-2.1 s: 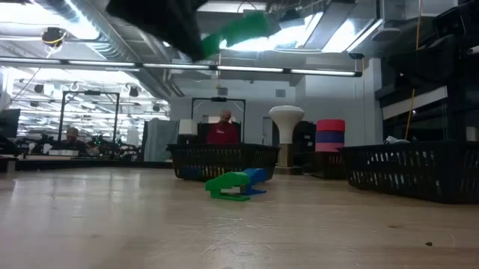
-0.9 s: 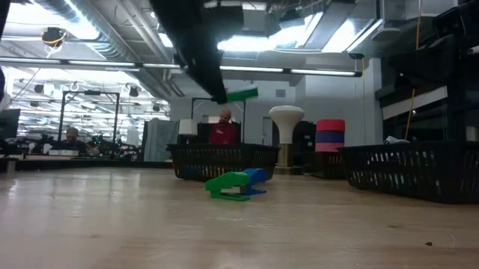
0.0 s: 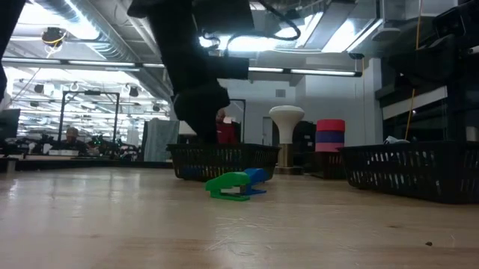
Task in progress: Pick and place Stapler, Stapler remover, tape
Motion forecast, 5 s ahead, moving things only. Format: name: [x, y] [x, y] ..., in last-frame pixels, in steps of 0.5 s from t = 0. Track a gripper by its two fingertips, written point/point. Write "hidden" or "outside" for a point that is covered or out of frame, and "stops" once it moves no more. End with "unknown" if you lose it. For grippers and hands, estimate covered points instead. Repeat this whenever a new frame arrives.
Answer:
green stapler: [228, 185] [228, 185] [228, 185] [228, 185] [228, 185] [219, 186] [205, 187] [202, 187] [211, 182] [233, 168] [269, 111]
robot's left gripper: [213, 144]/[214, 147] [231, 111]/[233, 111] [272, 51]/[271, 45] outside [301, 39]/[293, 27] [249, 155]/[232, 161] [239, 172]/[223, 183] [204, 183]/[190, 192] [201, 185]/[197, 188] [225, 170]/[223, 172] [280, 85]/[280, 84]

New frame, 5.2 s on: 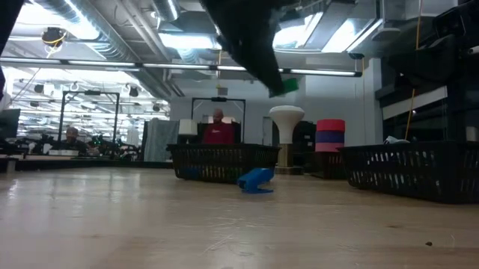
green stapler: [284, 87] [237, 120] [219, 140] hidden hidden hidden hidden hidden hidden hidden hidden
blue stapler: [255, 180] [255, 180] [255, 180] [255, 180] [255, 180] [255, 180] [255, 180] [255, 180] [255, 180] [255, 180] [257, 170]
robot's left gripper: [277, 88]/[279, 88] [231, 120]/[233, 121] [213, 139]/[215, 143] [220, 136]/[224, 141] [241, 91]/[244, 93] [253, 100]/[265, 98] [243, 114]/[267, 105] [244, 161]/[270, 160] [246, 172]/[271, 174] [246, 188]/[270, 191] [254, 189]/[260, 190]

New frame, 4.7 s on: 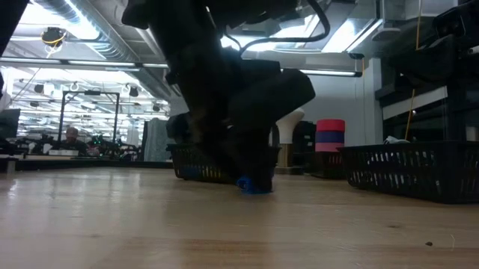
blue stapler: [254, 180] [259, 164] [262, 97] [240, 88] [212, 96] [202, 148] hidden hidden hidden hidden hidden
black plastic basket: [224, 163] [224, 163] [224, 163] [224, 163] [224, 163] [224, 163] [224, 163] [214, 163] [205, 163] stops
robot's left gripper: [247, 189]/[264, 191] [255, 181]/[262, 181] [267, 106]/[274, 103] [237, 63]/[242, 60] [212, 103]/[217, 104] [207, 144]/[212, 144] [206, 145]/[213, 144] [204, 149]/[207, 148] [192, 142]/[190, 142] [150, 74]/[143, 68] [126, 56]/[116, 49]

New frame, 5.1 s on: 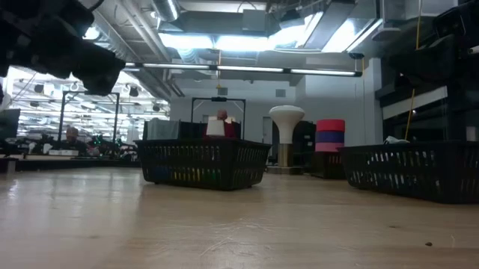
robot's left gripper: [124, 62]/[115, 56] [128, 64]/[121, 59] [132, 86]/[130, 83] stops

